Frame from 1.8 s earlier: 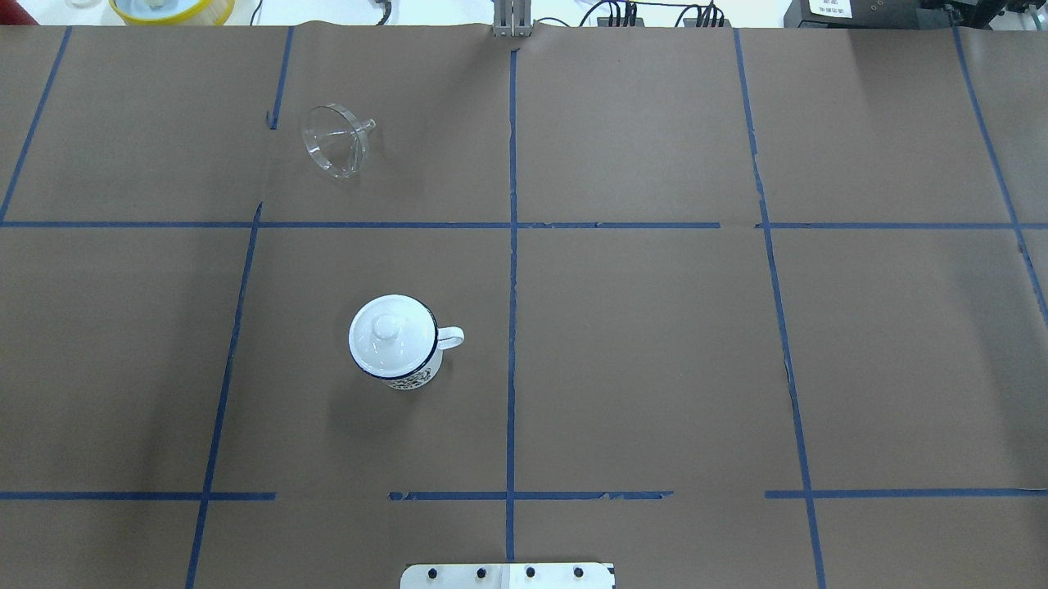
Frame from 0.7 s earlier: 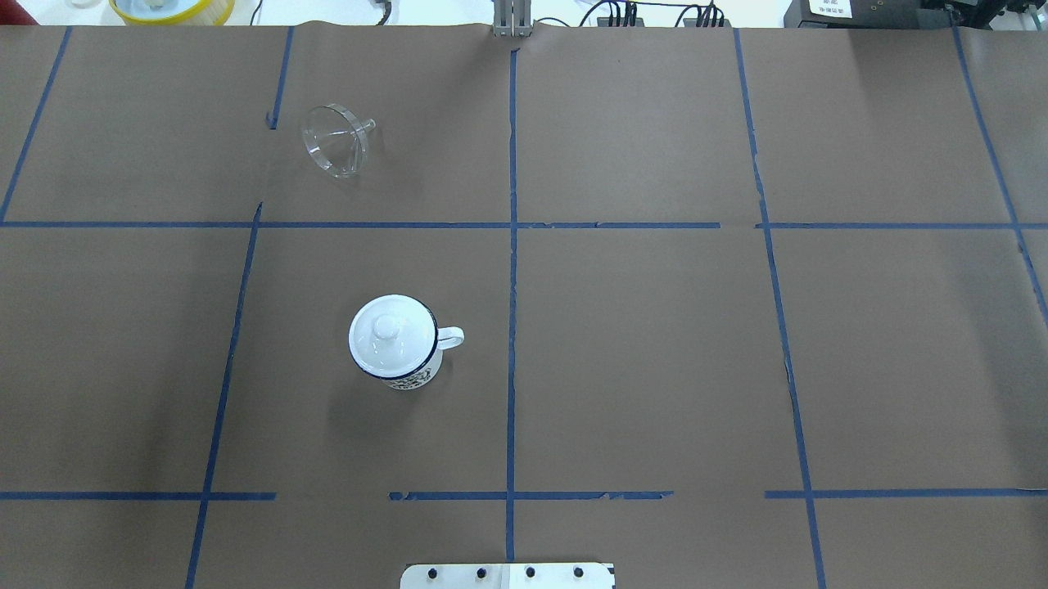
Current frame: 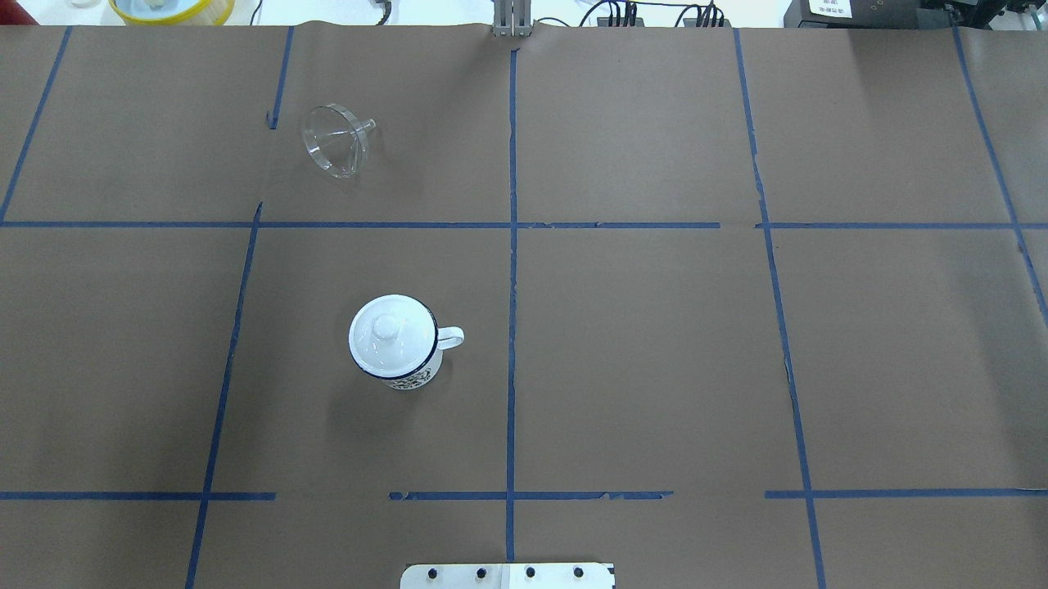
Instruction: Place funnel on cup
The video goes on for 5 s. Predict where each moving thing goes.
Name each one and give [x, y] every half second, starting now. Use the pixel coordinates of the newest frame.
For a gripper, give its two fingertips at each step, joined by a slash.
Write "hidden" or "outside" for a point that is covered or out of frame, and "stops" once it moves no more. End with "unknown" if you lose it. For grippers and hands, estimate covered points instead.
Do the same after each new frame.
white round lid with knob: [391, 335] [391, 335] [391, 335] [391, 335] [391, 335] [391, 335] [391, 335] [392, 335] [390, 322] [365, 285] [298, 267]
robot's left gripper: outside outside [181, 247]/[249, 230] [303, 301]/[377, 287] [345, 315]/[408, 303] [358, 324]/[416, 314] [366, 327]/[417, 319] [372, 328]/[409, 321] [378, 325]/[404, 319] [347, 275]/[376, 266] [270, 256]/[299, 246]

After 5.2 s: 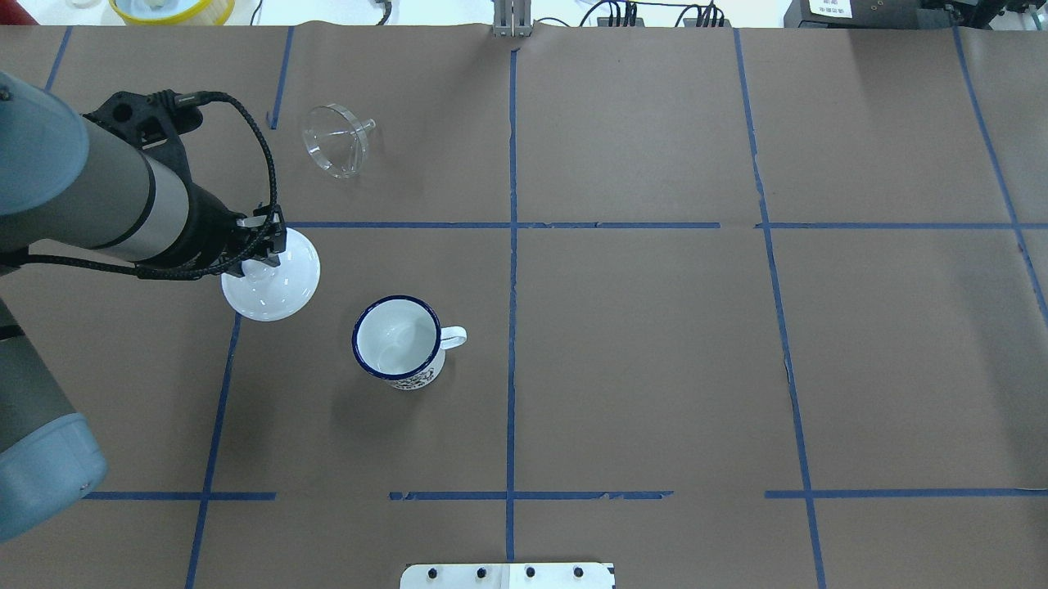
white round lid with knob: [270, 273] [266, 300] [273, 322] [272, 328] stops
robot's left gripper: [247, 267]/[276, 258] [244, 301]/[270, 294] [254, 317]/[278, 310] [254, 322]/[277, 316] [258, 332]/[285, 324] [237, 286]/[292, 260] [266, 181]/[299, 133] [294, 146]/[310, 91] [323, 145]/[337, 96] [332, 142]/[345, 100] [339, 132]/[349, 100]

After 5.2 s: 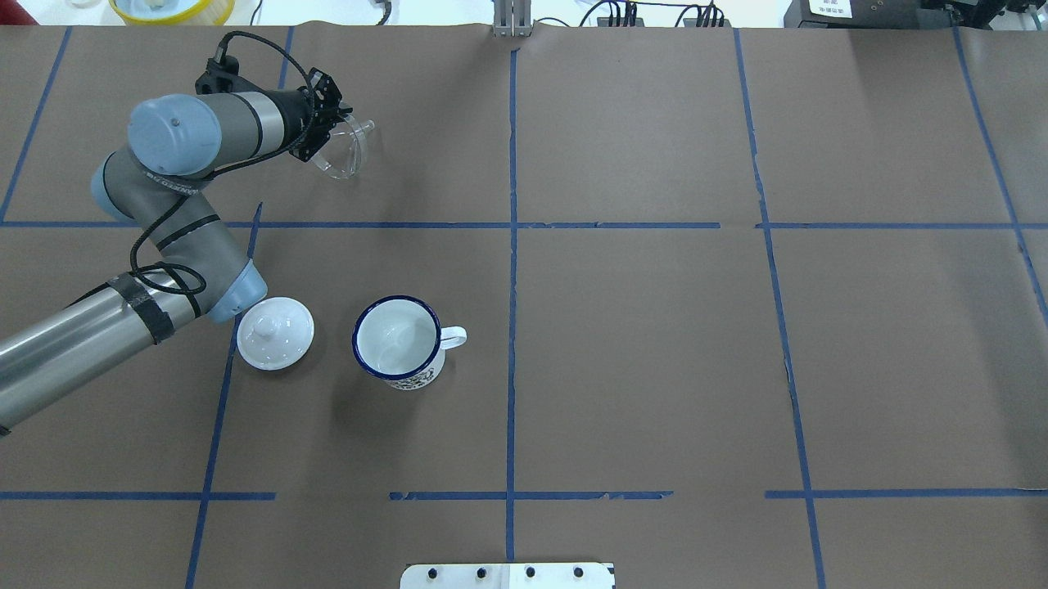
clear glass funnel: [339, 142] [343, 128] [351, 105] [346, 148] [350, 255] [369, 311] [383, 325] [391, 332] stops
robot's left gripper: [343, 122]/[348, 105] [353, 95]/[354, 92] [366, 66]/[367, 63] [372, 113]/[374, 110] [382, 227]/[385, 224] [405, 292]/[408, 290] [417, 294]/[420, 292] [426, 314]/[429, 312] stops

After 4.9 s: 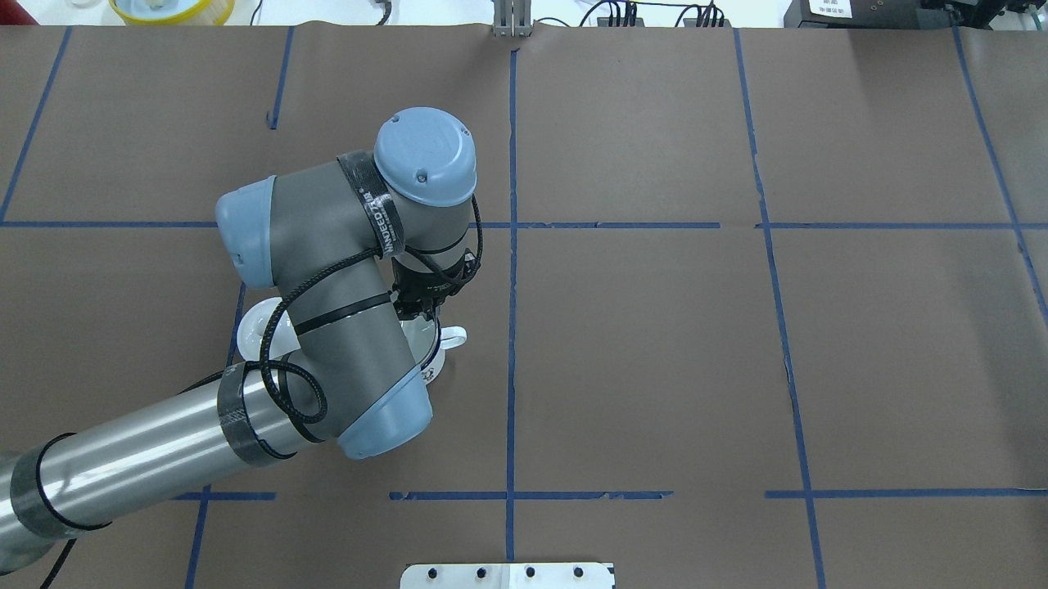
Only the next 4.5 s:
robot's left gripper: [427, 314]/[430, 312] [424, 316]/[433, 311] [399, 307]/[446, 281] [304, 217]/[365, 198] [91, 111]/[173, 107] outside outside outside outside outside

